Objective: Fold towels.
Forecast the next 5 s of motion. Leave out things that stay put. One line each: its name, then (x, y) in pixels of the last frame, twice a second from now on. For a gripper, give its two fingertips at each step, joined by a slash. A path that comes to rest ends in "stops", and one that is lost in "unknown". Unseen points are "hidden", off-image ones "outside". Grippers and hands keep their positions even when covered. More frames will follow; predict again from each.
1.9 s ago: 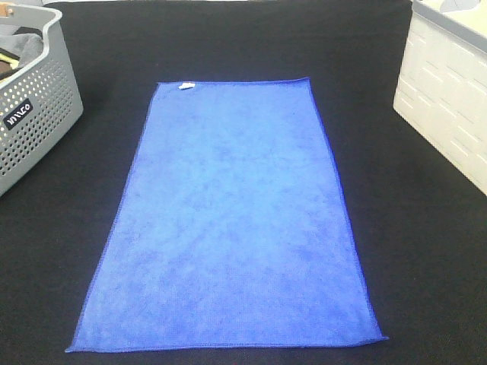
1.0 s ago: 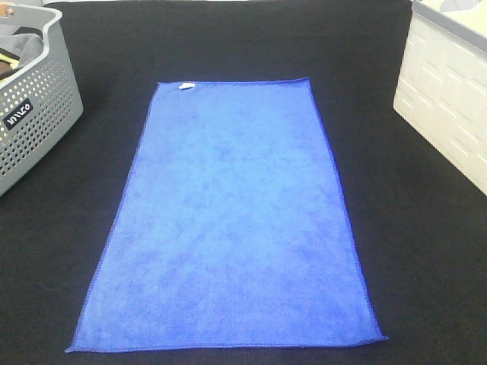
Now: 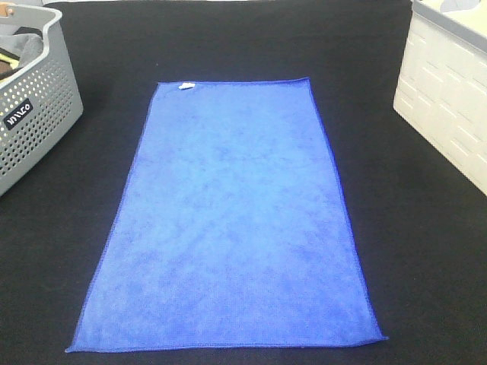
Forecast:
left gripper: outside outside outside outside outside outside outside (46, 245)/(15, 266) (72, 251)/(38, 274) (106, 259)/(68, 283) (137, 267)/(96, 291)
right gripper: outside outside outside outside outside outside outside (445, 270)/(483, 289) (415, 272)/(457, 289) (377, 274)/(424, 289) (343, 275)/(393, 289)

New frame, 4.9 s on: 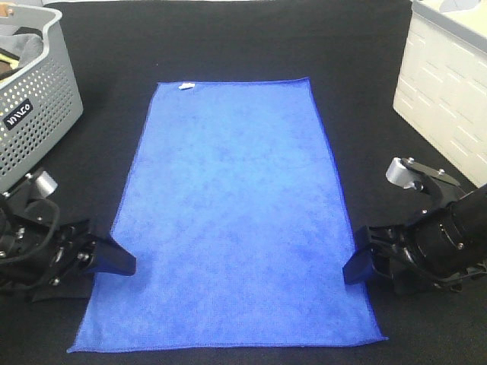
blue towel: (231, 224) (234, 224) (234, 224) (234, 224) (235, 224) (230, 239) (227, 251) (222, 217) (218, 177) (217, 147) (219, 139)
left gripper: (135, 266)/(93, 291) (152, 271)/(117, 289) (154, 273)/(124, 289) (152, 274)/(128, 289) (141, 289)/(131, 295) (109, 329)/(104, 333) (99, 353)/(94, 357) (101, 277)/(97, 281) (114, 169)/(111, 173) (131, 101)/(127, 104) (148, 84)/(134, 91)
right gripper: (345, 276)/(396, 290) (331, 271)/(372, 286) (329, 282)/(362, 295) (330, 297)/(356, 306) (335, 305)/(349, 310) (351, 326)/(358, 330) (363, 348)/(369, 352) (352, 262)/(357, 266) (324, 155)/(329, 158) (303, 101)/(307, 104) (290, 90)/(306, 95)

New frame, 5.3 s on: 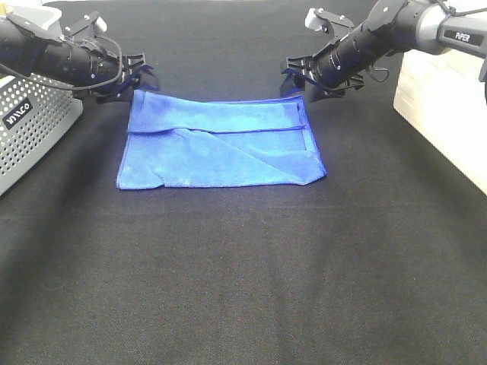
blue towel: (220, 143) (220, 144) (220, 144) (220, 144) (222, 144) (225, 147) (225, 182) (222, 193) (222, 165) stops
left gripper: (157, 86)/(133, 97) (167, 103)/(137, 117) (146, 115)/(108, 130) (137, 155)/(103, 173) (141, 168)/(121, 178) (143, 182)/(137, 185) (114, 213)/(109, 215) (109, 222)/(103, 224) (125, 151)/(117, 153) (134, 150)/(108, 156) (144, 149)/(98, 159)
right gripper: (282, 93)/(310, 100) (285, 103)/(320, 110) (299, 120)/(334, 129) (314, 158)/(346, 167) (313, 166)/(332, 170) (313, 176)/(320, 176) (336, 208)/(342, 209) (341, 213)/(347, 213) (327, 153)/(336, 153) (323, 153)/(350, 157) (319, 152)/(364, 160)

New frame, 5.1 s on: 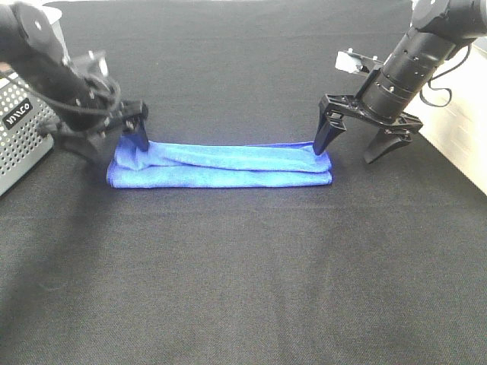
blue towel: (219, 166) (219, 166) (216, 166) (172, 153) (206, 151) (231, 155) (238, 160) (240, 161) (243, 161) stops
left gripper: (146, 148)/(96, 160) (152, 161)/(109, 173) (136, 163)/(122, 167) (94, 125)/(87, 127) (169, 103)/(161, 107) (254, 125)/(239, 129) (284, 112)/(234, 127) (232, 103)/(181, 113) (179, 95)/(127, 99) (159, 91)/(107, 93) (162, 92)/(110, 95)
right gripper: (317, 152)/(368, 161) (317, 152)/(368, 161) (317, 150)/(368, 159) (316, 150)/(368, 160) (313, 148)/(364, 160) (313, 147)/(364, 159) (314, 142)/(364, 156) (273, 136)/(317, 157) (232, 129)/(271, 159) (225, 121)/(260, 156) (243, 132)/(283, 160)

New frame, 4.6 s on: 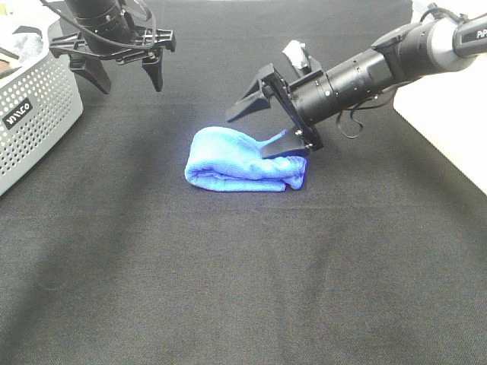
left gripper: (159, 90)/(107, 93) (163, 92)/(110, 95) (163, 92)/(110, 95) (124, 59)/(63, 58) (85, 25)/(15, 21) outside outside outside outside outside outside
right gripper: (228, 119)/(263, 155) (247, 134)/(288, 159) (272, 122)/(320, 138) (308, 107)/(363, 116) (343, 91)/(406, 94) (432, 198)/(478, 206) outside outside outside outside outside

